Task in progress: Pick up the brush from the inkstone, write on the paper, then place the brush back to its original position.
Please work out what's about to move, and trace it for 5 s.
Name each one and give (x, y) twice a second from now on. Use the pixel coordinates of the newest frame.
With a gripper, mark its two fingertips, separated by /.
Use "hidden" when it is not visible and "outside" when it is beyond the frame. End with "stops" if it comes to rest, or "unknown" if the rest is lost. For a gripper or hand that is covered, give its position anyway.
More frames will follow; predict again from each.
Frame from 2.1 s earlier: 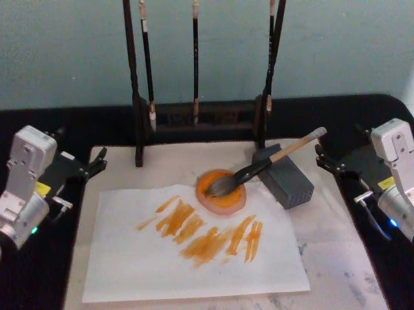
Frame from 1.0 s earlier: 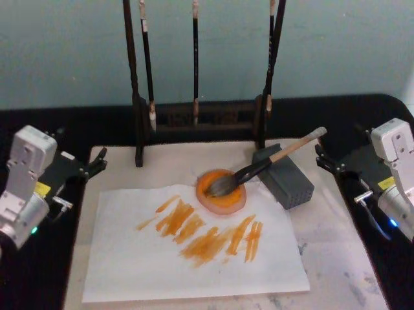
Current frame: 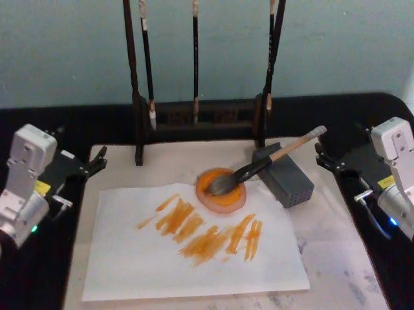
robot's right gripper: (317, 144)/(355, 122) (317, 144)/(355, 122) (310, 144)/(345, 133) (308, 142)/(331, 151) (305, 130)/(320, 147) (294, 130)/(308, 148) (291, 126)/(305, 146) (291, 126)/(305, 145) (292, 127)/(304, 143) (296, 133)/(301, 139) (298, 134)/(300, 138)

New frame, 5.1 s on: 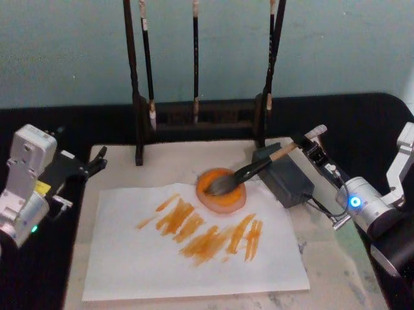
large calligraphy brush: (261, 164) (260, 150) (257, 138) (253, 131) (248, 136) (252, 144) (254, 156) (240, 165) (219, 169) (212, 169) (212, 175)
robot's right gripper: (298, 134)/(300, 138) (296, 126)/(299, 130) (291, 101)/(294, 103) (272, 91)/(277, 91) (257, 93)/(263, 90) (260, 102)/(266, 98) (263, 118)/(269, 113) (245, 130)/(251, 125) (219, 132)/(225, 126) (211, 136)/(217, 130) (211, 144)/(217, 137)

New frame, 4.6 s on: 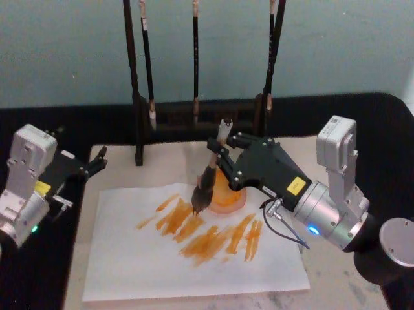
large calligraphy brush: (211, 169) (213, 176) (222, 176) (233, 175) (240, 176) (245, 178) (244, 176) (234, 164) (233, 147) (246, 140) (254, 141)
round orange ink dish: (221, 191) (221, 191) (222, 190) (226, 187) (228, 186) stops
robot's right gripper: (210, 137)/(216, 131) (212, 146)/(218, 139) (223, 148)/(229, 142) (237, 147)/(243, 141) (245, 150)/(251, 144) (252, 150)/(258, 144) (250, 148)/(256, 142) (238, 133)/(245, 127) (244, 108)/(250, 104) (267, 100)/(272, 99) (278, 104)/(282, 105)

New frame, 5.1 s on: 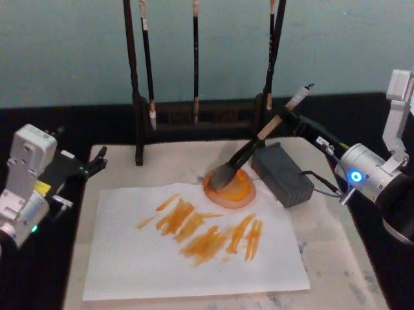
large calligraphy brush: (255, 141) (257, 143) (259, 146) (262, 148) (263, 150) (267, 150) (269, 149) (268, 150) (266, 151) stops
robot's right gripper: (280, 104)/(284, 105) (282, 109)/(286, 111) (285, 112)/(289, 114) (290, 112)/(294, 114) (294, 116)/(298, 119) (300, 118)/(303, 121) (302, 116)/(305, 120) (301, 117)/(305, 120) (297, 112)/(307, 123) (294, 110)/(311, 126) (298, 111)/(315, 127)

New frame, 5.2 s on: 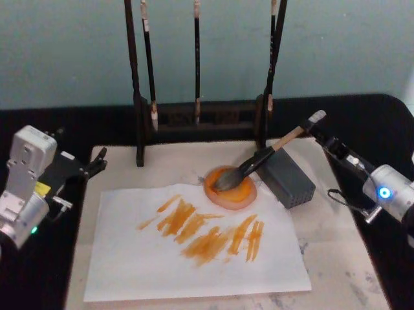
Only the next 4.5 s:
robot's right gripper: (305, 119)/(322, 133) (301, 133)/(334, 128) (289, 145)/(327, 132) stops

